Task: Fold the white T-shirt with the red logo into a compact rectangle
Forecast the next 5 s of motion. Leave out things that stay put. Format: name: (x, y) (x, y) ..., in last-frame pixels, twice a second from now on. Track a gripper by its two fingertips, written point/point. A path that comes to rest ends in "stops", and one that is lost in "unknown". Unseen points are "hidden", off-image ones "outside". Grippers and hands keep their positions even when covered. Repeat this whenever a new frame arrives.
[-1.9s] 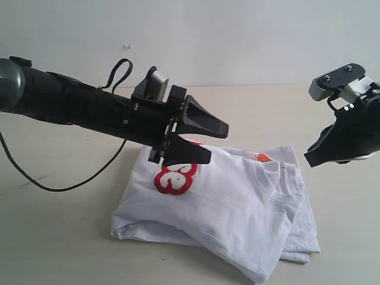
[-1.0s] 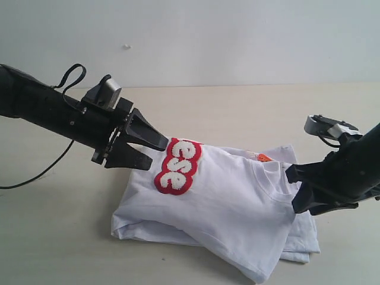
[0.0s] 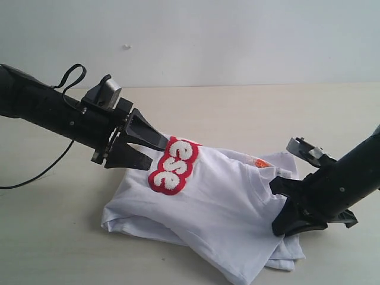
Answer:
white T-shirt with red logo: (208, 204) (210, 201) (210, 202) (210, 202) (210, 202) (210, 202) (210, 202) (210, 202) (211, 198) (213, 194) (217, 191)
robot's right gripper: (275, 231)/(278, 232) (272, 204)/(281, 207) (274, 211)/(295, 216) (271, 207)/(292, 214) (281, 220)/(304, 226) (270, 219)/(291, 226) (278, 223)/(300, 228) (274, 208)/(296, 213) (260, 200)/(277, 206) (262, 139)/(264, 140) (278, 150)/(280, 150)

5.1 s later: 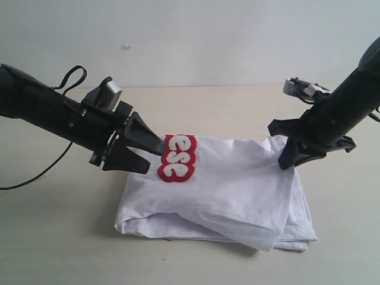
white T-shirt with red logo: (217, 191) (218, 191) (218, 191) (224, 191) (227, 191) (227, 191) (223, 189) (212, 183) (204, 181) (197, 180) (190, 179)
robot's left gripper: (153, 170)/(169, 151) (137, 197)/(156, 184) (137, 210)/(157, 196) (134, 209)/(154, 194) (139, 162)/(154, 145) (203, 173)/(203, 173) (201, 187)/(202, 188) (180, 174)/(180, 174) (166, 183)/(166, 183) (164, 187)/(164, 187) (146, 177)/(146, 177)
robot's right gripper: (282, 165)/(284, 165) (285, 166)/(303, 167) (223, 183)/(223, 183) (289, 211)/(289, 211) (271, 199)/(272, 199) (273, 140)/(273, 140) (280, 115)/(281, 114) (281, 114)/(281, 114) (272, 168)/(272, 168) (255, 182)/(255, 182) (252, 143)/(252, 143)

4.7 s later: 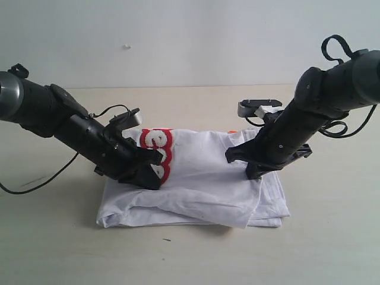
robot's left gripper: (161, 191)/(161, 191) (136, 145)/(136, 145) (84, 97)/(84, 97) outside outside outside outside outside outside outside outside
robot's right gripper: (252, 178)/(252, 178) (256, 116)/(257, 116) (315, 74)/(315, 74) outside outside outside stops

